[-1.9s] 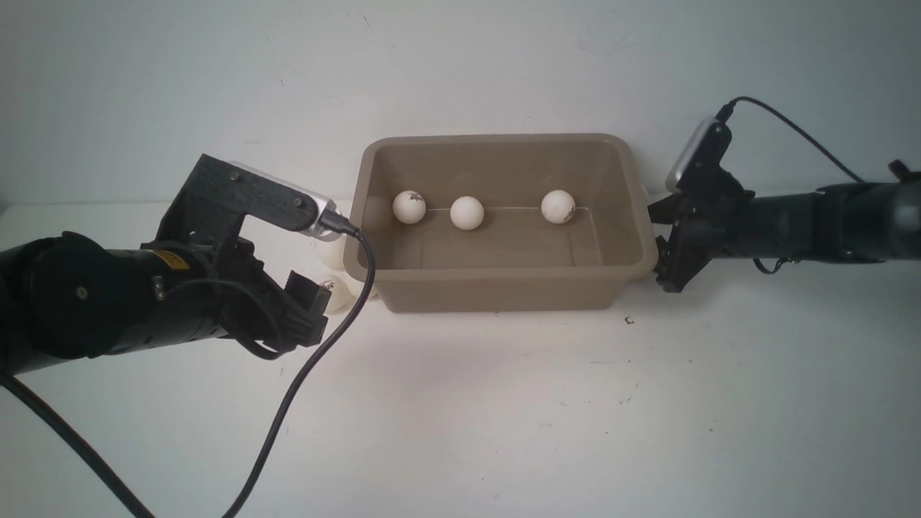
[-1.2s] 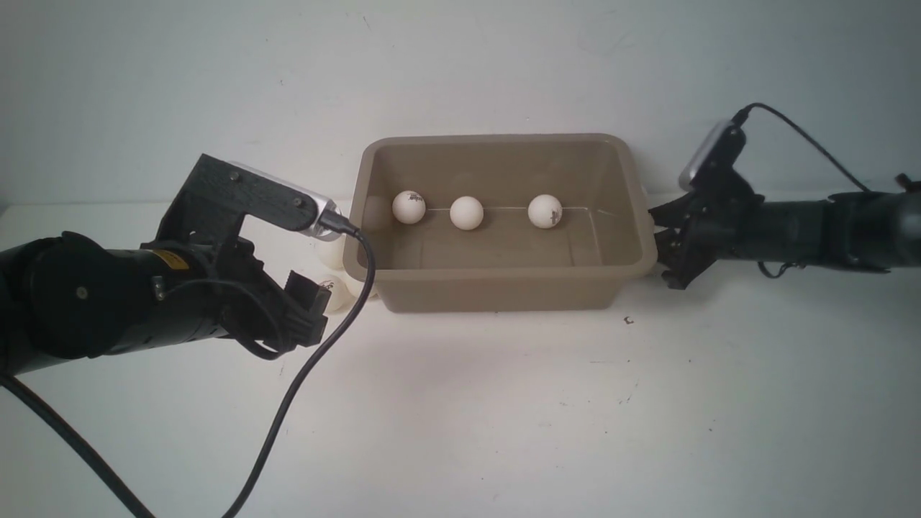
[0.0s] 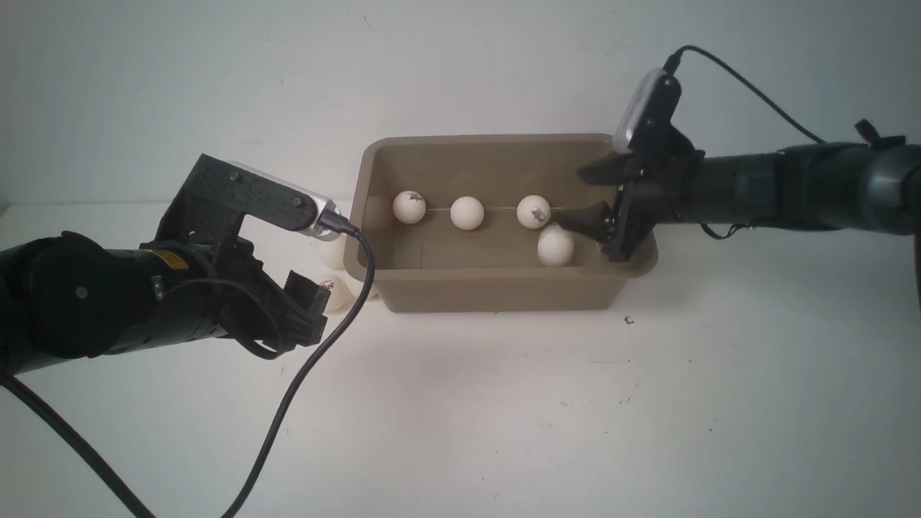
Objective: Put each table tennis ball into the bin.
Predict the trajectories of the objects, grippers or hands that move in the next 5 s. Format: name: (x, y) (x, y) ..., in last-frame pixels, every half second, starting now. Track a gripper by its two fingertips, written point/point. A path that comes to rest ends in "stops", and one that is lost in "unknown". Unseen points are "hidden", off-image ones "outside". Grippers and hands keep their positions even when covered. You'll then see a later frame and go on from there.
white table tennis ball: (555, 246) (532, 233) (508, 225) (505, 225) stops
white table tennis ball: hidden hidden hidden hidden hidden hidden (672, 170) (632, 154) (560, 191) (547, 208) (538, 222)
robot's right gripper: (560, 213)/(579, 174) (691, 171)/(721, 134) (660, 202)/(685, 168) (626, 215)/(650, 180) (620, 210)/(643, 177) (612, 206)/(629, 182) (648, 182)/(666, 161) (626, 157)/(635, 134) (539, 204)/(550, 178) (643, 74)/(676, 40) outside

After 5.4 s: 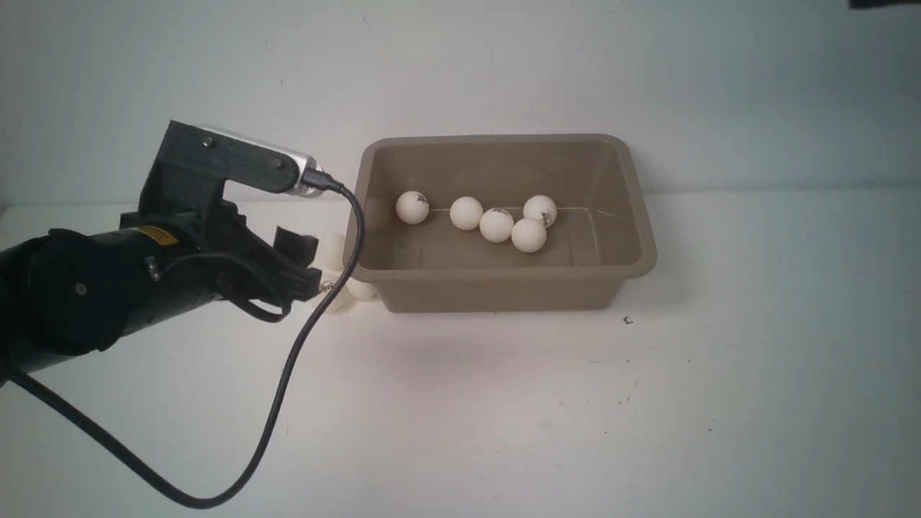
robot's left gripper: (256, 227)/(314, 245) (254, 221)/(312, 239) (254, 223)/(312, 242) (278, 282)/(327, 310) (276, 292)/(318, 327) (330, 275)/(369, 307) (429, 272)/(472, 296) (515, 364)/(549, 392) (487, 446)/(523, 468) (498, 388)/(533, 415) (336, 217)/(381, 243)
robot's right gripper: outside (786, 28)/(848, 1) (827, 164)/(897, 120) (830, 271)/(902, 227) (848, 258)/outside (844, 256)/(920, 211) (843, 255)/(919, 209) (845, 245)/outside (847, 238)/outside stops

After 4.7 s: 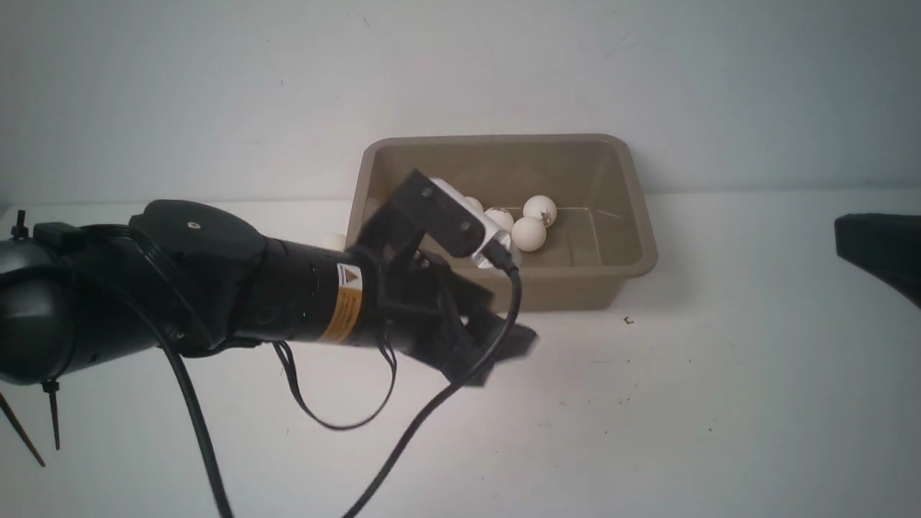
robot's left gripper: (489, 317)/(523, 352) (227, 177)/(277, 204) (185, 190)/(229, 227) (247, 218)/(290, 250) (204, 296)/(247, 318) (297, 384)/(330, 409) (265, 298)/(296, 323) (279, 250)/(306, 283) (298, 277)/(325, 313) (302, 269)/(330, 300) (313, 292)/(340, 321)

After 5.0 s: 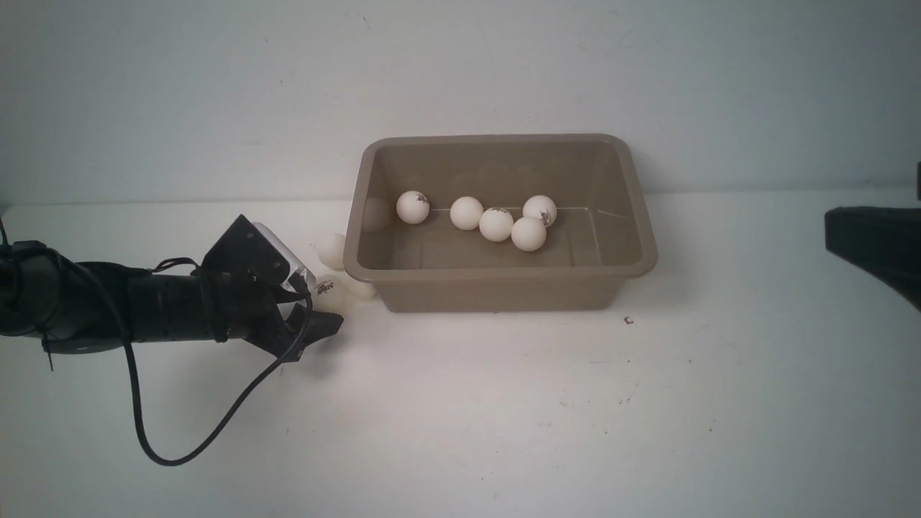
white table tennis ball: (413, 207) (413, 207) (413, 207) (413, 207) (413, 207) (413, 207) (413, 207) (412, 208) (411, 208) (413, 209) (433, 208)
white table tennis ball: (330, 295) (327, 287) (324, 233) (355, 212) (416, 235) (463, 237) (473, 242) (482, 246) (494, 249) (504, 252) (509, 256)
white table tennis ball: (335, 252) (335, 252) (335, 252) (335, 252) (335, 252) (335, 252) (335, 252) (335, 251) (335, 248) (340, 242) (371, 215)
robot's left gripper: (313, 292)/(339, 321) (323, 276)/(346, 301) (307, 249)/(327, 268) (379, 176)/(395, 201) (374, 154)/(400, 183) (263, 159)/(284, 192) (288, 225)/(301, 261) (326, 229)/(343, 262) (330, 230)/(349, 263) (328, 236)/(340, 259) (345, 177)/(355, 204)
robot's right gripper: (837, 227)/(914, 185) (836, 228)/(913, 185) (836, 229)/(912, 187) (835, 233)/(911, 190) (830, 234)/(905, 191) (829, 235)/(903, 190) (826, 237)/(900, 191) (826, 237)/(899, 191) (820, 245)/(891, 198) stops

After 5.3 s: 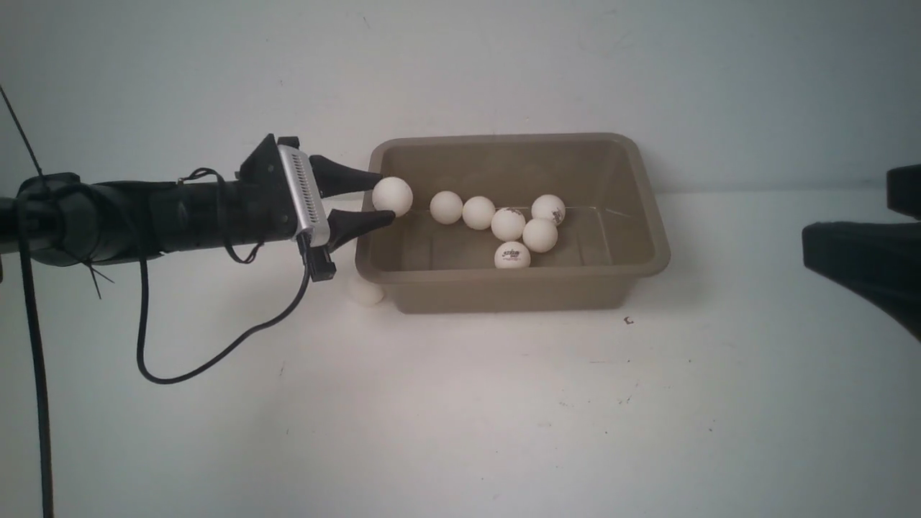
white table tennis ball: (508, 223) (509, 224) (516, 216) (521, 204) stops
white table tennis ball: (391, 197) (417, 255) (499, 240) (510, 226) stops
white table tennis ball: (367, 288) (367, 288) (367, 288) (367, 288) (368, 289) (370, 290) (316, 267) (349, 206) (413, 210) (449, 256) (466, 247)
robot's left gripper: (383, 186)/(392, 214) (390, 182)/(404, 223) (301, 188)/(316, 224) (322, 251)/(331, 281) (368, 262)/(382, 293) (368, 277)/(381, 302) (339, 275)/(350, 295) (321, 165)/(333, 184) (442, 186)/(451, 215) (405, 185)/(421, 220) (300, 174)/(319, 199)
robot's right gripper: (815, 242)/(884, 194) (810, 243)/(878, 195) (809, 241)/(877, 192) (809, 241)/(877, 192) (809, 241)/(877, 192) (808, 242)/(876, 193) (805, 241)/(871, 191) stops

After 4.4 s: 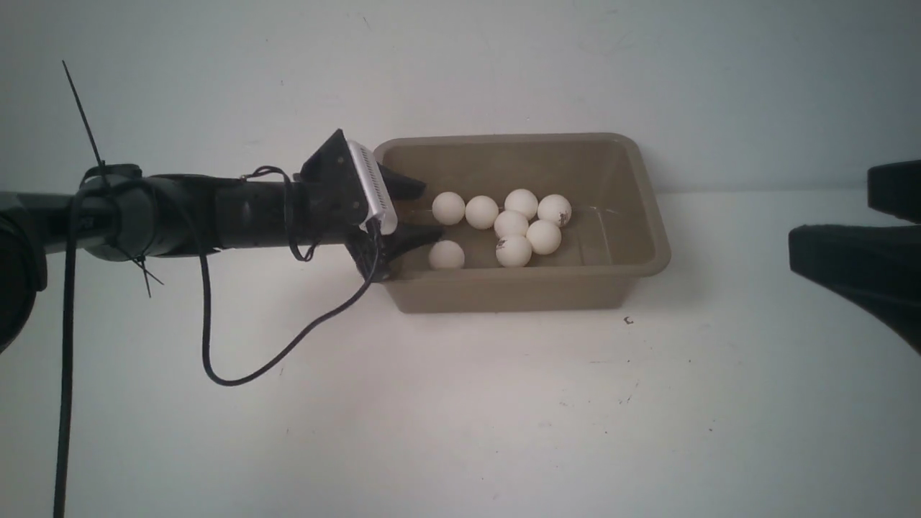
white table tennis ball: (446, 258) (462, 249) (477, 243) (479, 254) (485, 263) (488, 265) (489, 266) (489, 266) (489, 266) (502, 273) (514, 281)
white table tennis ball: hidden hidden hidden hidden hidden hidden (330, 226) (361, 180) (448, 204) (454, 228) (460, 253)
robot's left gripper: (426, 193)/(441, 229) (293, 161)/(315, 188) (327, 210)/(341, 235) (364, 224)/(376, 250) (362, 229)/(376, 254) (369, 230)/(383, 255) (320, 218)/(334, 237) (356, 179)/(366, 198) (440, 201)/(451, 226) (379, 127)/(407, 158) (189, 32)/(229, 46)

